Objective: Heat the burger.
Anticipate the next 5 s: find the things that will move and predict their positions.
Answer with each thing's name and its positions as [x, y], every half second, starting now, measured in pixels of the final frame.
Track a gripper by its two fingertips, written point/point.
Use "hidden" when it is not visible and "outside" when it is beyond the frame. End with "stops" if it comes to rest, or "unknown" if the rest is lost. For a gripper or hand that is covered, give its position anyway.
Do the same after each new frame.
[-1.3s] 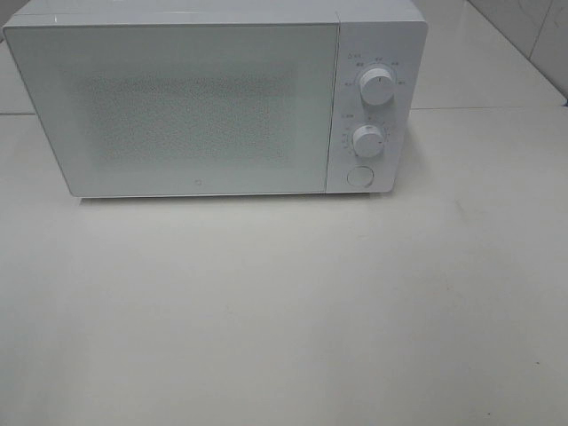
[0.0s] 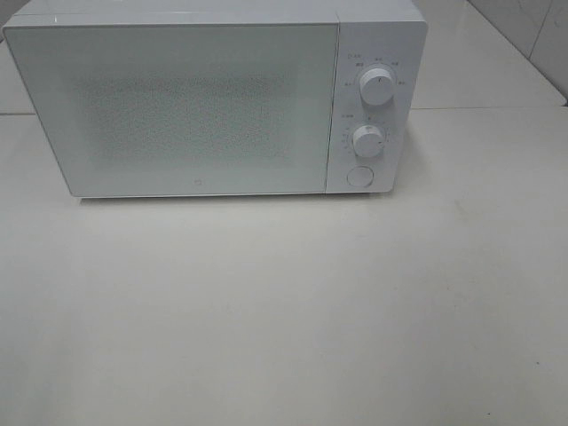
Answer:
right gripper: outside outside outside [532, 87]/[540, 87] [513, 108]/[520, 108] [441, 142]/[448, 142] [389, 143]/[397, 143] [414, 131]/[420, 134] [401, 157]/[401, 163] [378, 181]/[378, 187] [373, 178]/[373, 185]

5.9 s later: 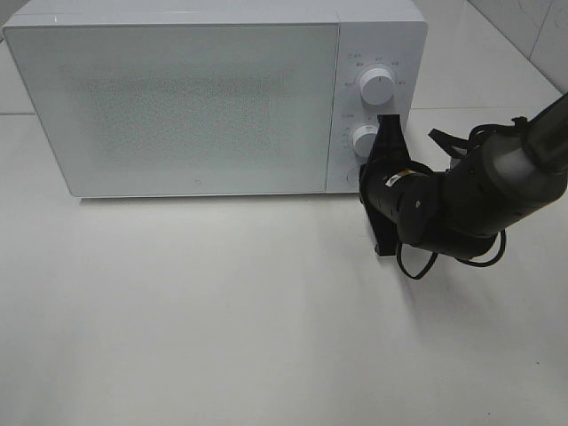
white microwave door: [184, 112] [184, 112] [184, 112] [181, 125] [142, 171] [91, 205] [73, 211] [59, 215] stops
right gripper: [364, 170]/[364, 176] [361, 170]/[361, 177] [358, 170]/[358, 177] [356, 170]/[356, 177] [355, 170]/[355, 176] [355, 171]/[355, 178] [348, 181]/[350, 190] [346, 192]/[350, 200] [364, 207]/[369, 208] [382, 222]/[387, 216] [382, 220]/[387, 204]

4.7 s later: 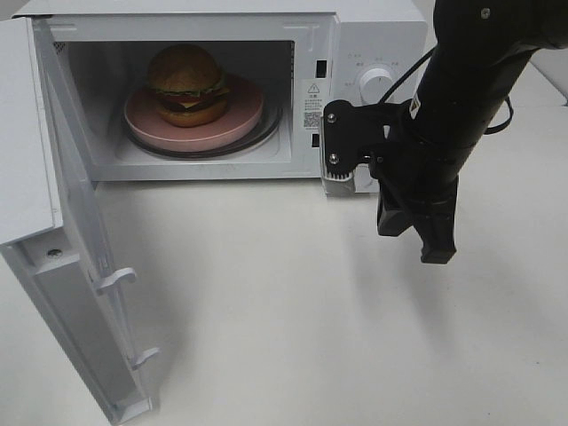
pink plate: [193, 113] [193, 113] [193, 113] [193, 113] [193, 113] [193, 113] [193, 113] [196, 114] [210, 116] [215, 120] [213, 125]
burger: [187, 86] [187, 86] [187, 86] [187, 86] [187, 86] [187, 86] [187, 86] [189, 87] [208, 87] [214, 88] [211, 91]
right gripper: [390, 229]/[396, 219] [376, 217]/[381, 196] [337, 189]/[341, 161] [298, 173]/[299, 142] [266, 168]/[264, 134] [238, 165]/[235, 128] [224, 166]/[222, 127] [217, 162]/[216, 132] [220, 153]/[220, 140] [226, 154]/[226, 146] [233, 159]/[231, 152]

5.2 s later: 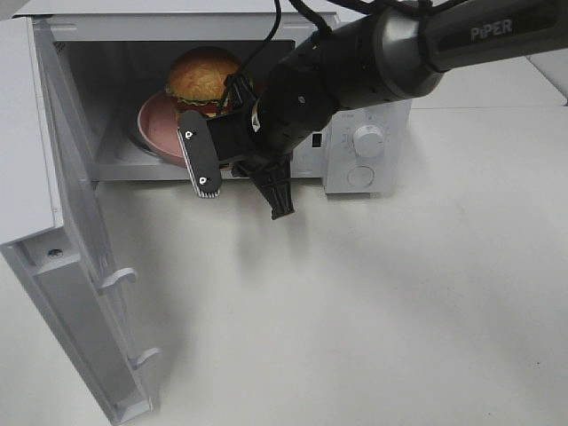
pink plate: [212, 127] [210, 135] [243, 152] [284, 169] [365, 185] [493, 193] [566, 208] [566, 208] hidden hidden hidden
burger: [209, 91] [206, 99] [241, 113] [283, 125] [363, 135] [494, 140] [566, 155] hidden hidden hidden hidden
right gripper: [235, 161]/[233, 154] [258, 172]/[256, 165] [299, 188]/[297, 181] [347, 209]/[344, 201] [433, 240]/[431, 233] [566, 255]/[566, 247] outside outside [566, 257]/[566, 250] [566, 257]/[566, 250] [566, 272]/[566, 264]

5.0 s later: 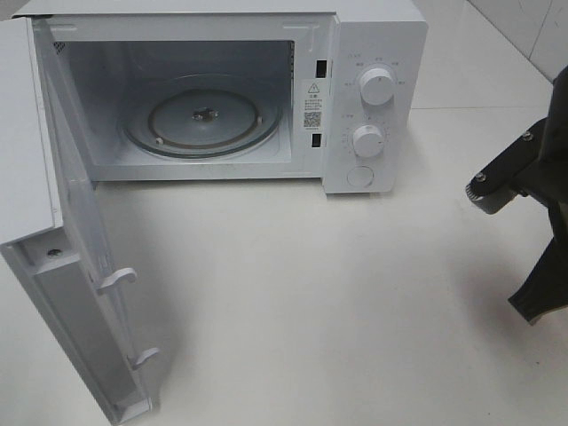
right gripper: [566, 272]/[566, 264] [566, 296]/[566, 288] [566, 306]/[566, 299] [552, 325]/[559, 316] [514, 329]/[557, 309] [521, 298]/[560, 273] [566, 288]/[566, 264] outside outside outside outside

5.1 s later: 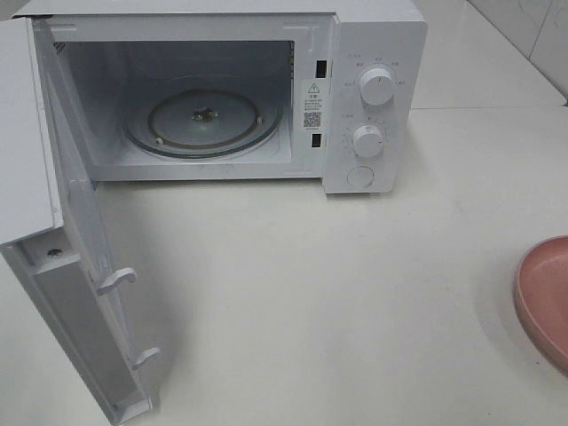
white microwave door: [59, 215] [59, 215] [59, 215] [59, 215] [59, 215] [59, 215] [59, 215] [59, 215] [86, 207] [126, 180] [169, 149]
left gripper: outside outside outside outside outside outside outside outside [44, 160]/[47, 166] [90, 146]/[94, 153] [149, 130]/[154, 136]

